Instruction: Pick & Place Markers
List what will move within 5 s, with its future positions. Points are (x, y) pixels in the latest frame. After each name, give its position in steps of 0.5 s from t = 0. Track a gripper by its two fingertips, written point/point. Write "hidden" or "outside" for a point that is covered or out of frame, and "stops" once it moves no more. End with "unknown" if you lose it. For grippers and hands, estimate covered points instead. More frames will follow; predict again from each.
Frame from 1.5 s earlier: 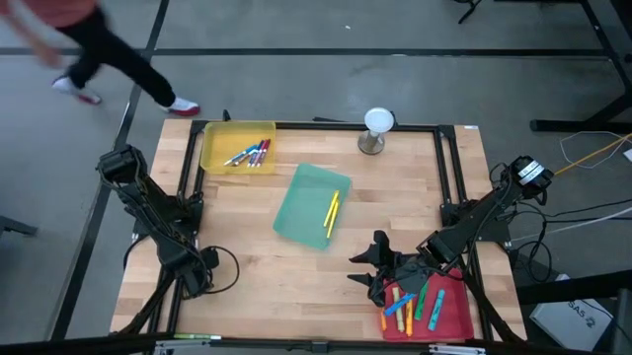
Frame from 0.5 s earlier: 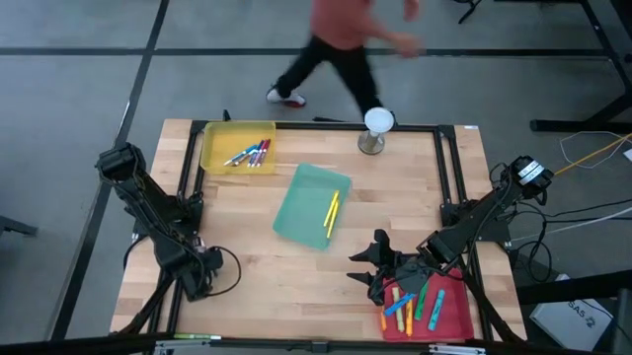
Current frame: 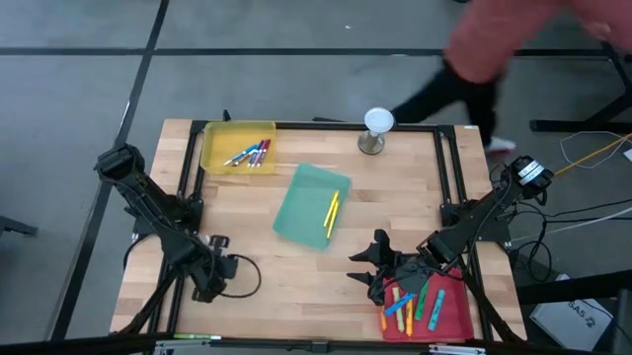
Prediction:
white marker with black cap: hidden hidden hidden hidden hidden hidden hidden hidden hidden (239, 164) (235, 142)
robot's left gripper: (223, 274)/(223, 274) (230, 262)/(226, 268) (226, 253)/(217, 265) (227, 257)/(218, 268) (221, 259)/(217, 265) (218, 262)/(217, 264) (226, 262)/(225, 264) (240, 252)/(239, 254) (260, 215)/(260, 217) (254, 152)/(255, 153) (242, 125)/(243, 125)

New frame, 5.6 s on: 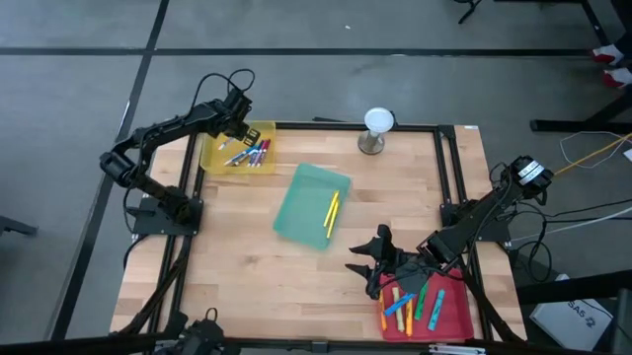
robot's left gripper: (237, 128)/(242, 131) (242, 134)/(250, 140) (262, 166)/(267, 172) (260, 225)/(261, 235) (232, 274)/(230, 285) (218, 310)/(215, 322) (211, 351)/(211, 351) (216, 353)/(216, 353) (214, 346)/(214, 346) stops

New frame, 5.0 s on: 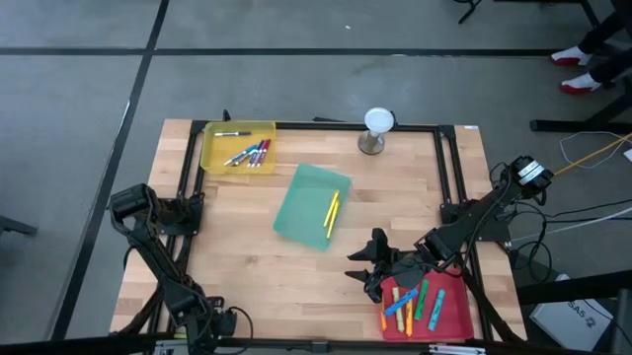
robot's left gripper: (216, 343)/(216, 343) (217, 341)/(217, 342) outside outside outside (216, 343)/(216, 343) (215, 340)/(215, 340) (218, 344)/(218, 344) (217, 341)/(217, 341) (216, 331)/(216, 331) (217, 340)/(216, 340)

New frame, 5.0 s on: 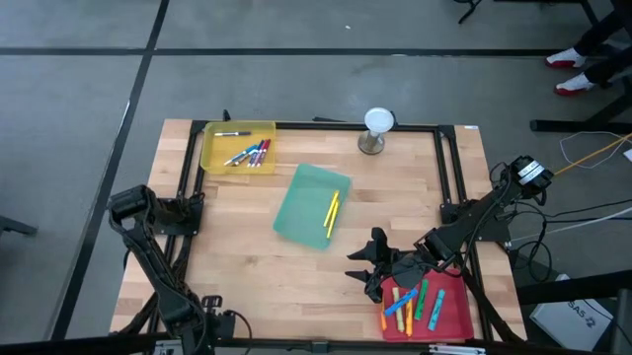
light green marker: hidden (197, 336) (197, 336) (197, 336) hidden (223, 293) hidden (250, 259) (255, 256) (259, 254) (260, 253)
robot's left gripper: (217, 340)/(216, 340) (216, 342)/(216, 342) (216, 346)/(216, 346) (214, 338)/(214, 338) (218, 321)/(218, 321) (222, 295)/(222, 295) (239, 271)/(237, 280) (249, 252)/(247, 265) (256, 243)/(249, 253) stops

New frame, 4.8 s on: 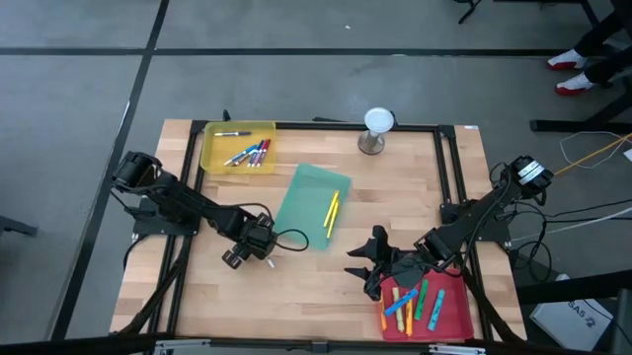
light green marker: (260, 253) (260, 253) (261, 252) (262, 250) (274, 233) (278, 183) (260, 130) hidden hidden hidden hidden
robot's left gripper: (260, 243)/(252, 252) (255, 248)/(253, 251) (255, 248)/(254, 250) (254, 246)/(253, 247) (264, 230)/(263, 232) (274, 187)/(273, 189) (253, 129)/(254, 130) (238, 122)/(239, 123) (237, 139)/(239, 139) (233, 142)/(239, 144) (245, 146)/(246, 147)

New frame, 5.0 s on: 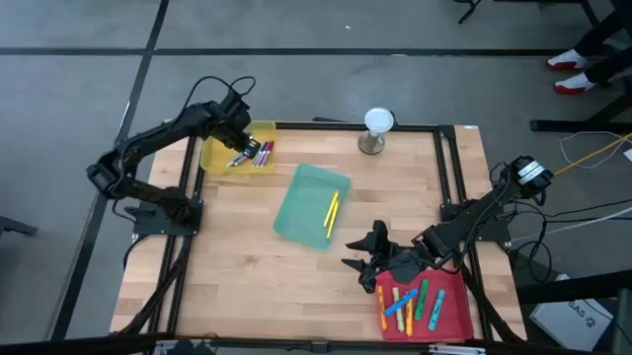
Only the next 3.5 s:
robot's left gripper: (245, 146)/(246, 147) (271, 157)/(271, 157) (271, 179)/(271, 179) (269, 196)/(269, 196) stops
robot's right gripper: (342, 261)/(346, 247) (338, 251)/(343, 238) (328, 228)/(329, 224) (327, 218)/(327, 217) (338, 225)/(338, 225) (362, 217)/(361, 217) (374, 212)/(374, 212) (384, 213)/(384, 213)

